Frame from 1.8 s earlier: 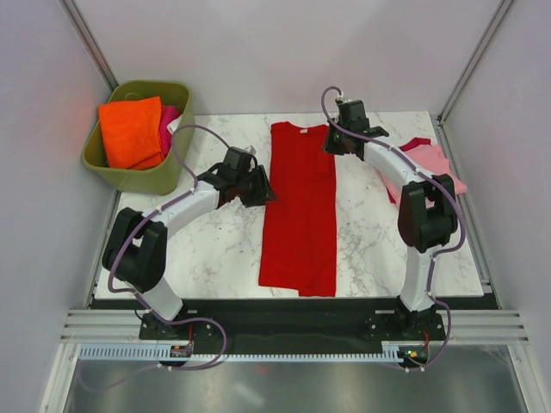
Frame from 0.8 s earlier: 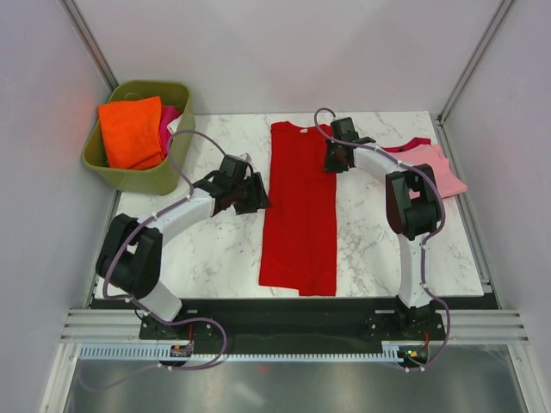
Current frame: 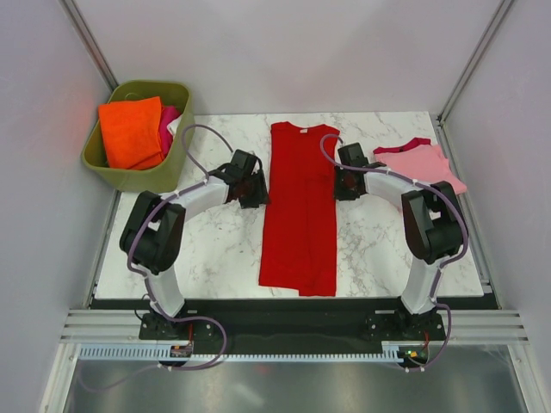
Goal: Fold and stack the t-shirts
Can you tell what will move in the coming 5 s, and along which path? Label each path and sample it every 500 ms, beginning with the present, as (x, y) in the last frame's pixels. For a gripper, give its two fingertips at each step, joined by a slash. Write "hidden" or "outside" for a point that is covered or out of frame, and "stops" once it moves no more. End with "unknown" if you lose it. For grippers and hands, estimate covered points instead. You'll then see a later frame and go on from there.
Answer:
red t-shirt: (300, 209) (302, 205) (301, 203) (301, 203) (301, 203) (301, 203) (301, 197) (302, 181) (303, 175) (302, 172) (302, 170)
robot's left gripper: (259, 205)/(270, 202) (271, 199)/(271, 199) (257, 210)/(271, 206) (250, 259)/(267, 258) (252, 274)/(263, 273) (263, 271)/(264, 270) (263, 257)/(263, 257) (268, 213)/(268, 213) (271, 193)/(271, 193) (271, 176)/(271, 176) (266, 170)/(276, 164)
robot's right gripper: (335, 198)/(339, 198) (332, 191)/(332, 191) (334, 202)/(341, 204) (340, 257)/(348, 258) (333, 273)/(342, 274) (330, 278)/(332, 278) (325, 260)/(325, 260) (334, 221)/(334, 221) (334, 194)/(334, 194) (335, 183)/(335, 183) (328, 172)/(341, 179)

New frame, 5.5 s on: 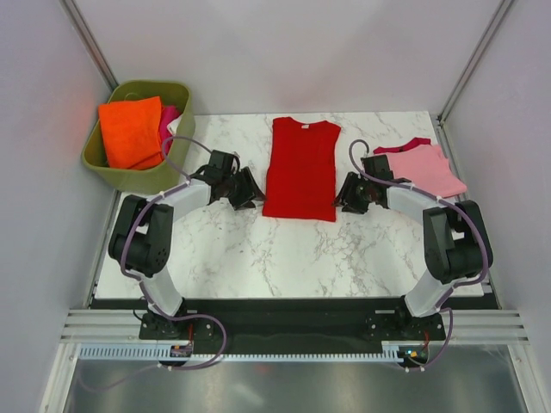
red t-shirt: (302, 170) (302, 170) (302, 176) (302, 185) (303, 186) (303, 184) (303, 178) stops
robot's left gripper: (255, 205)/(265, 199) (259, 214)/(268, 210) (264, 214)/(264, 214) (261, 230)/(261, 230) (262, 222)/(262, 222) (265, 181)/(265, 181) (267, 155)/(267, 155) (272, 140)/(276, 136) (262, 163)/(277, 152) (267, 164)/(278, 157) (268, 166)/(278, 159)
robot's right gripper: (333, 205)/(341, 209) (330, 219)/(333, 221) (332, 220)/(332, 220) (337, 230)/(337, 230) (343, 220)/(343, 220) (343, 179)/(343, 179) (342, 155)/(342, 155) (338, 148)/(340, 149) (336, 158)/(344, 164) (339, 160)/(348, 165) (351, 162)/(358, 164)

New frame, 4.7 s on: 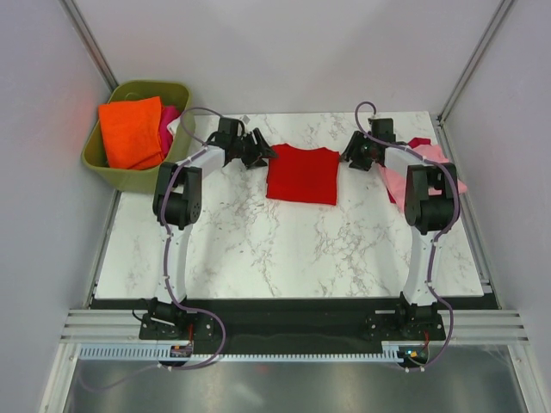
light pink folded t-shirt: (418, 176) (418, 176) (418, 176) (420, 176) (419, 175) (407, 172) (393, 170) stops
magenta folded t-shirt: (412, 169) (412, 169) (412, 169) (413, 169) (412, 168) (401, 165) (388, 162) stops
robot's right gripper: (340, 160)/(350, 165) (352, 166)/(359, 165) (372, 167)/(379, 166) (379, 168)/(385, 166) (388, 168)/(388, 168) (361, 158)/(361, 158) (346, 154)/(354, 153) (333, 145)/(347, 149) (327, 158)/(337, 165) (331, 158)/(341, 165) (330, 156)/(338, 161)

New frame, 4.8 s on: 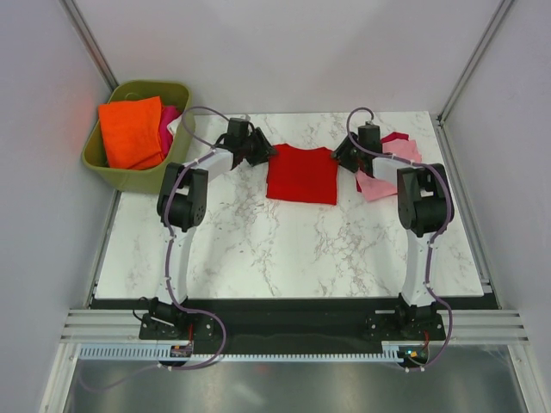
red t-shirt: (302, 175) (301, 173) (303, 178) (326, 167) (371, 168) (394, 169) (397, 166) (396, 161) stops
robot's left gripper: (269, 159)/(278, 154) (274, 156)/(276, 155) (274, 159)/(274, 159) (287, 154)/(287, 154) (340, 161)/(340, 161) (368, 161)/(368, 161) (368, 155)/(368, 155) (349, 153)/(365, 145) (329, 141)/(351, 135) (254, 154)/(280, 146) (217, 199)/(243, 193)
robot's right gripper: (331, 157)/(340, 163) (331, 158)/(332, 159) (331, 156)/(331, 156) (347, 138)/(347, 138) (410, 136)/(410, 136) (428, 140)/(428, 140) (426, 134)/(426, 134) (405, 123)/(418, 139) (418, 112)/(439, 126) (402, 134)/(427, 146) (374, 174)/(389, 183)

